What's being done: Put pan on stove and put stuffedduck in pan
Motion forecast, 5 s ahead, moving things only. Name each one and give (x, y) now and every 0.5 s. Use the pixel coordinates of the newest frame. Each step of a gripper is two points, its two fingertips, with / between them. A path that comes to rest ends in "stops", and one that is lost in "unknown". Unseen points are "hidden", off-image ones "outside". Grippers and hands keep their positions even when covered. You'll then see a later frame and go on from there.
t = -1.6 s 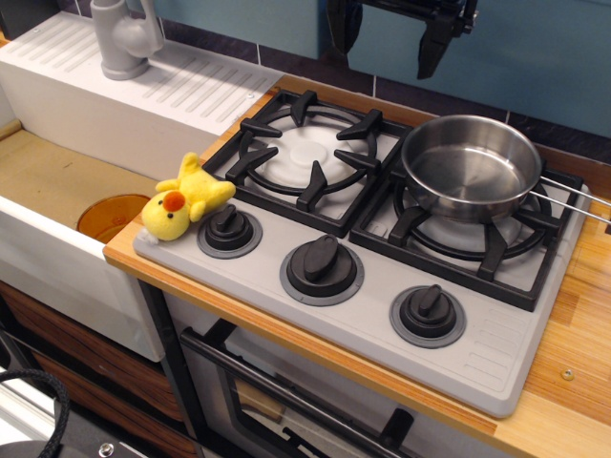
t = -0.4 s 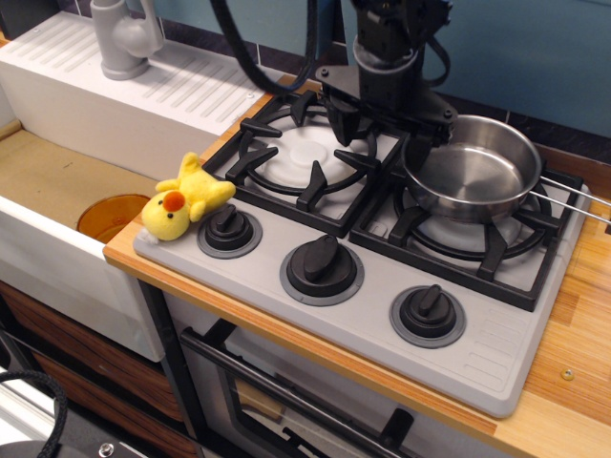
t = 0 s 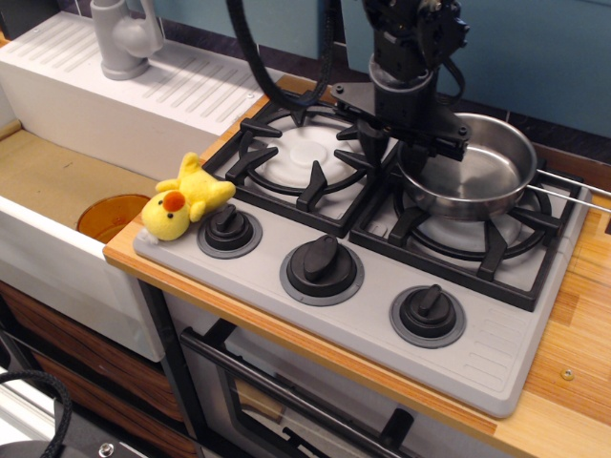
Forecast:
steel pan: (471, 167) (459, 172) (437, 156) (397, 107) (357, 83) (317, 96) (296, 126) stops
black robot gripper: (374, 164)/(412, 177) (375, 162)/(400, 169) (362, 138)/(378, 143) (325, 83)/(341, 89) (289, 56)/(304, 63) (252, 71)/(267, 79) (237, 73)/(270, 88) (228, 45)/(284, 74) (252, 41)/(304, 70) (208, 62)/(263, 90) (145, 105)/(200, 132)

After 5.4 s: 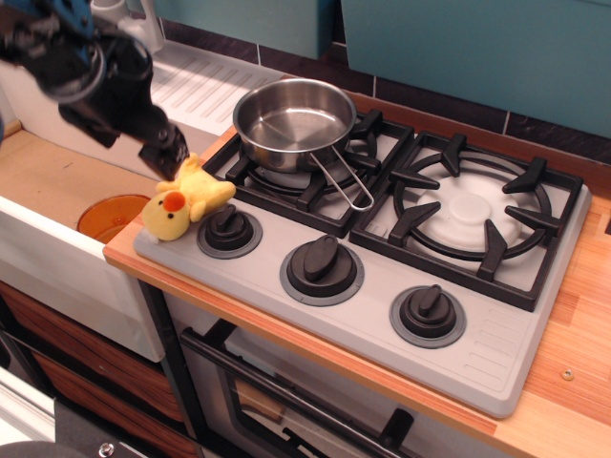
yellow stuffed duck: (185, 198) (185, 198) (186, 198) (181, 196) (177, 183) (162, 150) (181, 58) (208, 42) (238, 56) (266, 103) (272, 110)
black robot gripper: (126, 157)/(172, 181) (127, 174)/(173, 203) (149, 188)/(196, 215) (168, 200)/(199, 220) (158, 191)/(191, 212) (138, 159)/(171, 178) (159, 71)/(191, 90) (182, 53)/(217, 74) (203, 43)/(246, 67) (214, 30)/(274, 63) (215, 25)/(277, 58)

